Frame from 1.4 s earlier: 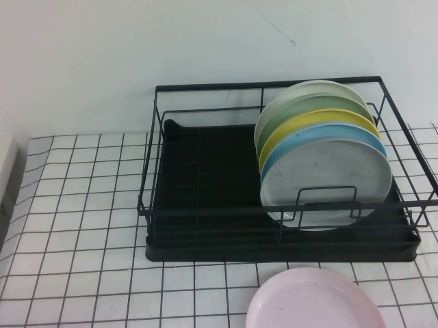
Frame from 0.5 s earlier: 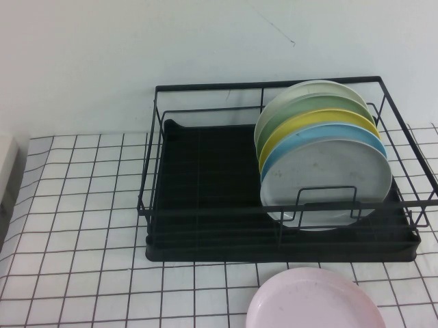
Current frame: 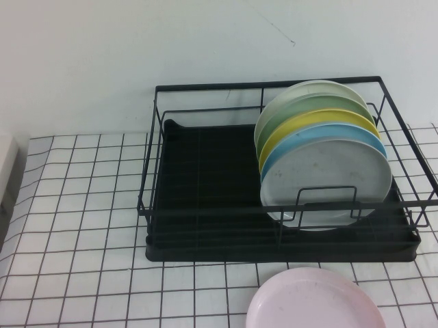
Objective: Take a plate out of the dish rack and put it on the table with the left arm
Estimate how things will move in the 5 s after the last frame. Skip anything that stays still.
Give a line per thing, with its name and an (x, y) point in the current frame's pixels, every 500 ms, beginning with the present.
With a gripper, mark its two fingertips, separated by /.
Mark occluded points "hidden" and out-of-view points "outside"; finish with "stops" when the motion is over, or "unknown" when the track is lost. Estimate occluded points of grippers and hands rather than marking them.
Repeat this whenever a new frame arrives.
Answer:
grey plate: (326, 184) (326, 184) (326, 184) (326, 184) (326, 184) (327, 184) (327, 184) (327, 184) (325, 182) (341, 139) (358, 149)
robot's left gripper: outside outside (35, 287)/(35, 287) (116, 161)/(116, 161) (273, 128)/(273, 128) (316, 128)/(323, 147) (319, 132)/(324, 150) (317, 142)/(321, 159) (316, 142)/(319, 151) (332, 86)/(335, 95) (345, 80)/(349, 87)

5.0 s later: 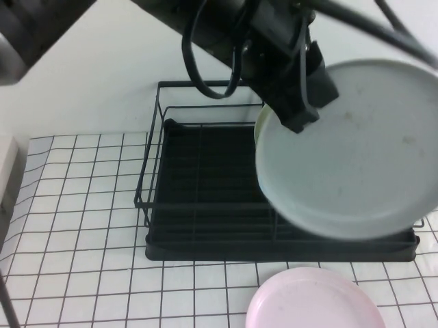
grey plate: (358, 149) (347, 202) (337, 254) (326, 307) (322, 315) (318, 323) stops
robot's left gripper: (345, 80)/(349, 87) (315, 251)/(320, 255) (301, 265)/(307, 268) (302, 272)/(307, 275) (280, 267)/(303, 283) (273, 239)/(291, 256) (256, 210)/(256, 210) (202, 281)/(202, 282) (184, 269)/(184, 269) (15, 273)/(15, 273) outside

